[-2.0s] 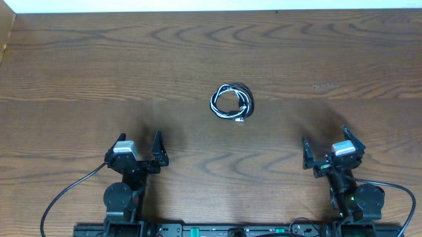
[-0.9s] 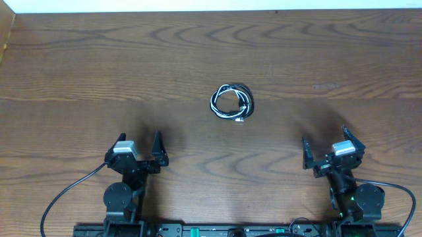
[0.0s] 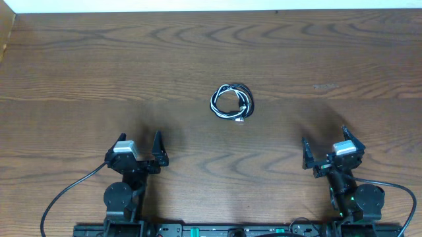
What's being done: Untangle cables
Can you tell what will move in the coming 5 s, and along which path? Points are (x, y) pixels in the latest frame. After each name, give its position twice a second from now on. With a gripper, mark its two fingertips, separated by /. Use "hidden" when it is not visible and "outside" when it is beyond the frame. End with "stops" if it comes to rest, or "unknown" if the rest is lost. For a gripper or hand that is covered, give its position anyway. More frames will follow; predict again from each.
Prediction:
black cable: (233, 101) (233, 101) (233, 101) (233, 101) (233, 101) (233, 101) (233, 101) (233, 101) (233, 101) (235, 103) (238, 112)
white cable: (231, 103) (231, 103) (231, 103) (231, 103) (231, 103) (231, 103) (231, 103) (231, 103) (231, 103) (233, 104) (236, 112)
robot's left gripper: (126, 135)/(158, 133) (124, 134)/(157, 131) (127, 115)/(161, 114) (136, 90)/(171, 89) (164, 57)/(196, 57) (194, 71)/(212, 70) (202, 89)/(218, 87) (203, 103)/(214, 101) (212, 112)/(221, 109) (215, 112)/(222, 110) (219, 110)/(220, 109)
robot's right gripper: (304, 138)/(340, 128) (300, 139)/(336, 128) (303, 136)/(339, 124) (301, 112)/(337, 99) (293, 99)/(324, 85) (294, 101)/(310, 97) (294, 104)/(306, 102) stops

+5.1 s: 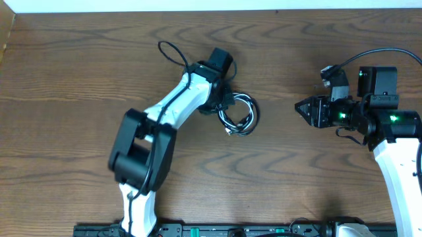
black cable: (239, 114) (243, 114) (247, 113) (250, 113) (255, 113) (251, 114) (243, 108) (243, 106) (247, 105) (251, 103) (253, 103)
white cable: (236, 114) (241, 112) (245, 110) (246, 109) (252, 111) (248, 112) (238, 107) (237, 106) (240, 105) (243, 103) (246, 103)
robot's left gripper: (222, 106)/(223, 106) (244, 93)/(245, 93) (253, 89)/(254, 89) (251, 97)/(252, 96) (240, 92)/(241, 92) (181, 79)/(182, 79) (190, 87)/(203, 88) (215, 97)/(226, 99) (215, 103)/(225, 105) (210, 99)/(221, 101) (229, 101)/(238, 102)
robot's right gripper: (296, 106)/(306, 105) (292, 101)/(300, 101) (271, 106)/(279, 105) (257, 113)/(274, 108) (263, 110)/(263, 110) (274, 115)/(274, 115) (256, 103)/(256, 103) (258, 105)/(258, 105) (260, 105)/(260, 105) (265, 102)/(265, 102) (265, 102)/(265, 102)

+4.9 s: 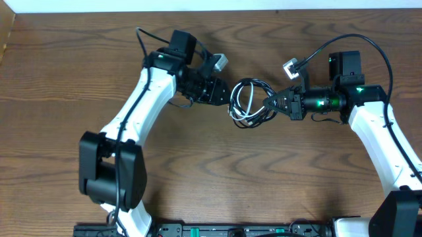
black cable: (253, 103) (255, 102) (256, 105) (228, 89) (210, 91) (211, 98) (220, 98) (229, 99) (242, 95) (253, 101) (247, 113)
white cable: (246, 103) (247, 102) (251, 105) (228, 87) (215, 92) (217, 100) (224, 100) (232, 99) (240, 92) (250, 98) (246, 110)
robot's left gripper: (224, 99)/(234, 100) (236, 105)/(245, 105) (226, 99)/(227, 99) (206, 78)/(207, 78) (208, 81)/(209, 81) (213, 83)/(214, 83) (221, 86)/(222, 87) (204, 91)/(205, 91) (178, 92)/(179, 92) (184, 92)/(185, 92) (216, 102)/(217, 103)
robot's right gripper: (265, 102)/(265, 102) (265, 102)/(265, 102) (283, 109)/(284, 109) (308, 109)/(315, 111) (262, 87)/(272, 87) (236, 84)/(249, 89) (217, 89)/(226, 94) (242, 96)/(242, 96) (291, 92)/(291, 92) (307, 102)/(307, 102) (273, 108)/(273, 108)

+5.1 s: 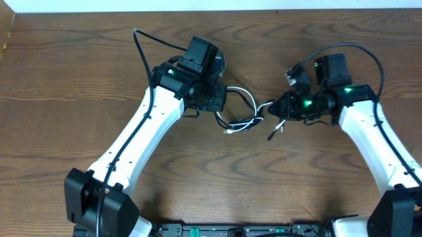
black cable: (246, 115) (238, 115) (230, 112) (232, 113) (231, 111) (232, 102) (218, 94) (185, 119) (211, 132) (233, 143) (233, 143)
white cable: (245, 112) (237, 113) (230, 114) (233, 116) (232, 113) (233, 103) (219, 95) (181, 120) (207, 127) (229, 133) (228, 133)
robot's left gripper: (218, 102)/(219, 102) (223, 100)/(224, 100) (226, 102)/(227, 102) (226, 100)/(228, 100) (227, 100)/(228, 100) (197, 94)/(198, 94) (179, 99)/(181, 99) (187, 98)/(188, 98) (220, 107)/(226, 111) (226, 117)/(237, 128) (215, 116)/(225, 121)
robot's right gripper: (270, 110)/(270, 110) (261, 112)/(277, 115) (247, 103)/(262, 109) (225, 110)/(239, 118) (219, 112)/(220, 113) (249, 102)/(249, 102) (299, 78)/(299, 78) (294, 88)/(299, 93) (291, 88)/(303, 97) (299, 90)/(312, 100) (301, 92)/(315, 101)

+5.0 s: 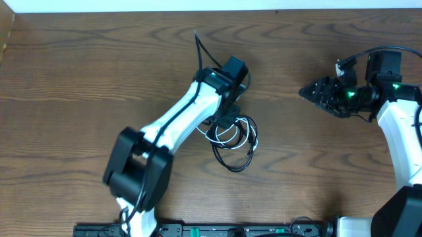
black cable: (233, 143) (233, 143) (233, 142) (234, 140) (229, 98) (229, 96) (239, 101) (251, 105) (258, 107) stops
white cable: (228, 133) (228, 133) (228, 132) (229, 131) (228, 99) (230, 100) (238, 104) (249, 107) (256, 109) stops
robot's left gripper: (214, 116)/(223, 122) (213, 119)/(222, 124) (216, 123)/(222, 126) (219, 123)/(220, 124) (225, 82)/(226, 83) (225, 80)/(226, 80) (236, 80)/(238, 80) (227, 75)/(229, 75) (195, 68)/(197, 68) (225, 81)/(238, 80) (229, 88)/(241, 88)
robot's right gripper: (301, 92)/(315, 101) (300, 93)/(315, 102) (300, 95)/(315, 104) (295, 94)/(309, 103) (265, 94)/(277, 98) (247, 96)/(259, 99) (236, 100)/(250, 106) (253, 114)/(264, 119) (270, 118)/(273, 119) (277, 102)/(288, 108) (279, 102)/(293, 108)

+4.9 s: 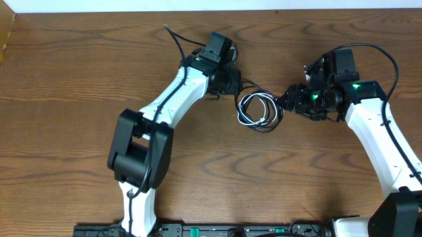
black cable: (259, 107) (259, 107) (258, 107) (253, 110) (249, 107) (245, 103) (249, 100) (245, 93) (245, 109) (245, 118) (246, 118)
white cable: (257, 109) (257, 109) (256, 110) (252, 115) (247, 113) (242, 108) (245, 107) (255, 109) (258, 120) (259, 124) (259, 124)
robot's left gripper: (229, 87)/(241, 87) (234, 95)/(244, 97) (232, 98)/(239, 99) (237, 103)/(238, 103) (250, 84)/(251, 84) (254, 84)/(256, 84) (257, 83)/(258, 83) (219, 59)/(221, 59) (196, 56)/(198, 56) (222, 85)/(229, 85) (231, 112)/(242, 112)
robot's right gripper: (279, 102)/(293, 108) (279, 103)/(294, 109) (279, 104)/(295, 110) (277, 98)/(293, 104) (266, 98)/(281, 103) (251, 104)/(265, 110) (250, 107)/(263, 114) (258, 115)/(271, 121) (271, 120)/(282, 124) (278, 98)/(293, 105) (290, 97)/(307, 105)

